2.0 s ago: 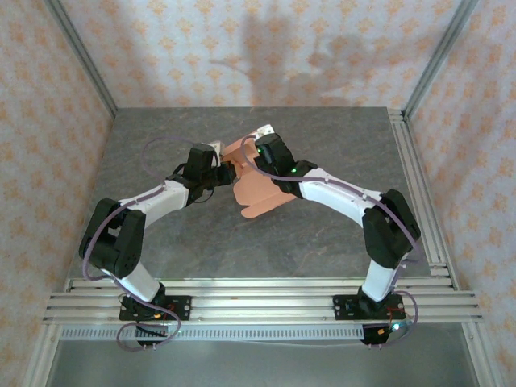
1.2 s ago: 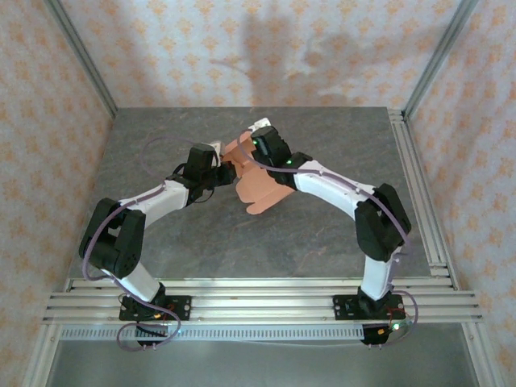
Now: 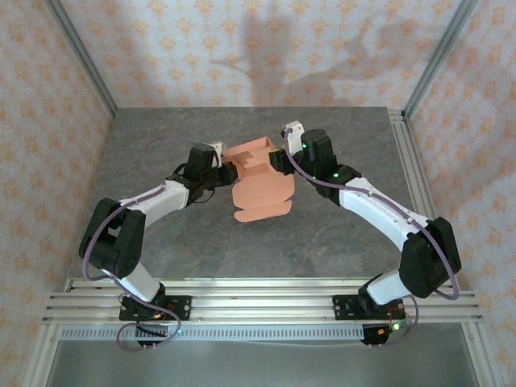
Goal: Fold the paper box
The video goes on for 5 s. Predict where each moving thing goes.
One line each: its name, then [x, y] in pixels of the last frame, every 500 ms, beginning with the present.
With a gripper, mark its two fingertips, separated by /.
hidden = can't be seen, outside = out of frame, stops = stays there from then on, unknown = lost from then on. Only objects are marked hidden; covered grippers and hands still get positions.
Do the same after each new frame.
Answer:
robot's right gripper: [271, 153]/[282, 148] [264, 157]/[274, 151] [262, 152]/[269, 147] [267, 147]/[269, 145] [266, 145]/[270, 143] [265, 146]/[269, 143] [267, 144]/[267, 144] [266, 143]/[266, 143] [259, 152]/[272, 145] [259, 153]/[278, 142] [267, 153]/[285, 144]

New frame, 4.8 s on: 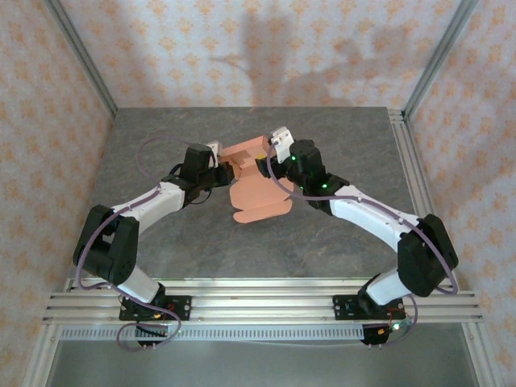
salmon-pink paper box: [257, 177] [260, 177] [264, 184] [260, 186] [254, 188] [252, 190] [254, 185] [240, 185] [220, 199] [209, 215] [210, 216]
robot's left gripper: [232, 171]/[232, 171] [238, 169]/[238, 169] [246, 170]/[246, 170] [246, 166]/[246, 166] [245, 167]/[245, 167] [243, 169]/[243, 169] [237, 171]/[238, 171] [222, 164]/[222, 164] [205, 182]/[205, 182] [196, 200]/[196, 200] [196, 197]/[202, 201]
robot's right gripper: [260, 156]/[279, 145] [284, 141]/[300, 138] [270, 142]/[283, 142] [256, 157]/[265, 157] [256, 158]/[264, 158] [252, 165]/[259, 164] [270, 150]/[281, 153] [284, 149]/[297, 153] [286, 152]/[299, 157] [283, 158]/[297, 162] [283, 158]/[297, 162]

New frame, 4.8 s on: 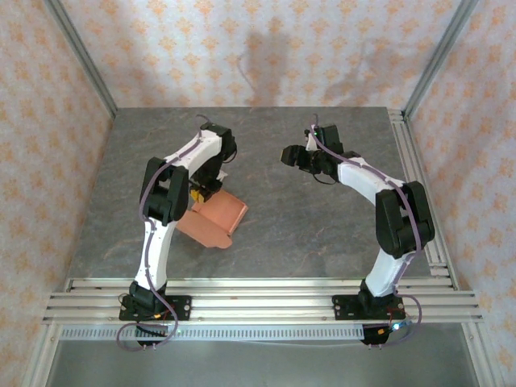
salmon-pink paper box: [209, 219] [212, 214] [212, 212] [213, 211] [229, 192] [250, 179] [255, 177] [255, 173] [256, 171] [253, 177] [253, 177]
robot's left gripper: [197, 200]/[199, 202] [197, 190]/[208, 198] [174, 154]/[200, 159] [131, 181]/[165, 173] [141, 184]/[174, 177] [157, 187]/[187, 180] [167, 186]/[196, 179] [167, 201]/[194, 191] [177, 199]/[202, 188] [182, 194]/[207, 184] [183, 195]/[208, 185]
robot's right gripper: [283, 157]/[297, 162] [282, 158]/[296, 162] [248, 176]/[264, 169] [221, 194]/[235, 185] [252, 188]/[262, 185] [275, 188]/[292, 184] [275, 176]/[284, 168] [279, 183]/[283, 180] [283, 183]/[285, 183] [272, 193]/[284, 190] [273, 183]/[281, 182]

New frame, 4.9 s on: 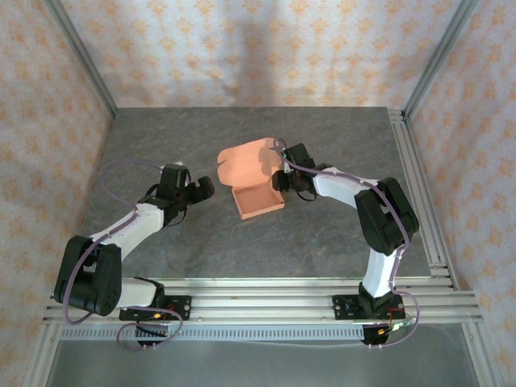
salmon-pink paper box: [253, 177] [250, 178] [248, 179] [248, 179] [249, 173] [251, 164] [251, 161] [255, 159] [258, 166] [262, 175] [265, 185]
robot's left gripper: [183, 195]/[208, 185] [185, 196]/[209, 186] [184, 197]/[209, 188] [184, 198]/[209, 189] [173, 199]/[197, 188] [196, 200]/[211, 188] [233, 175]/[239, 171] [240, 173]/[246, 169] [239, 174]/[245, 169] [214, 180]/[225, 172] [198, 179]/[212, 172]
robot's right gripper: [276, 183]/[284, 182] [270, 185]/[279, 184] [270, 186]/[278, 185] [271, 192]/[275, 191] [274, 190]/[276, 189] [264, 171]/[265, 171] [255, 169]/[256, 168] [254, 167]/[255, 167] [259, 165]/[260, 164] [271, 171]/[271, 171] [288, 188]/[288, 188]

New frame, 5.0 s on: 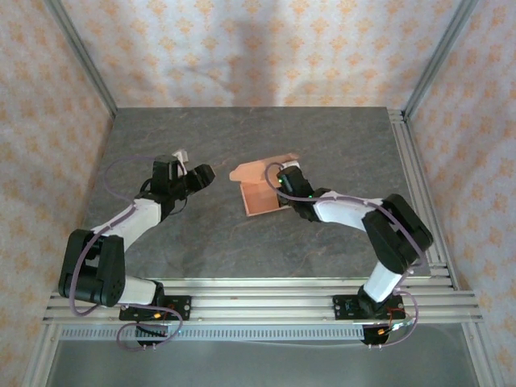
robot's left gripper: [198, 179]/[212, 172] [194, 181]/[209, 173] [193, 181]/[209, 173] [190, 176]/[213, 170] [198, 143]/[223, 148] [200, 156]/[223, 164] [204, 160]/[226, 168] [204, 160]/[227, 168] [204, 158]/[227, 167] [217, 148]/[234, 163] [230, 150]/[237, 161]
robot's right gripper: [288, 188]/[288, 188] [286, 191]/[286, 191] [285, 197]/[293, 196] [284, 184]/[300, 183] [297, 159]/[313, 152] [295, 158]/[303, 149] [297, 167]/[299, 162] [297, 167]/[298, 165] stops

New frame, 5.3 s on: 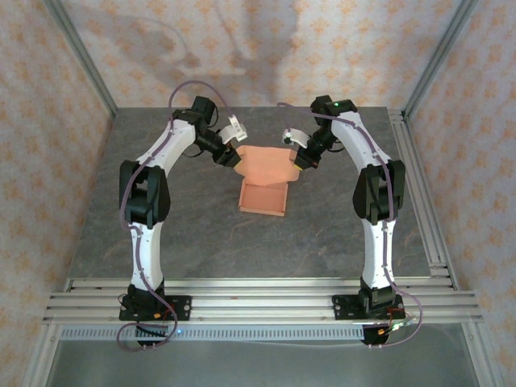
salmon-pink paper box: [265, 178] [265, 178] [264, 177] [266, 171] [268, 164] [268, 162] [268, 164] [268, 167] [264, 174] [257, 181] [256, 178]
robot's left gripper: [237, 154]/[241, 162] [238, 159]/[240, 163] [239, 161]/[239, 161] [240, 156]/[240, 156] [245, 150]/[245, 150] [248, 151]/[249, 151] [251, 152]/[251, 152] [249, 160]/[249, 160] [247, 167]/[248, 167] [251, 175]/[251, 175] [240, 170]/[252, 171]
robot's right gripper: [295, 167]/[295, 167] [296, 167]/[296, 167] [295, 168]/[295, 168] [295, 159]/[295, 159] [292, 151]/[293, 150] [291, 151]/[291, 151] [292, 155]/[292, 155] [288, 159]/[288, 159] [286, 166]/[286, 166] [277, 171]/[277, 171] [280, 164]/[280, 164]

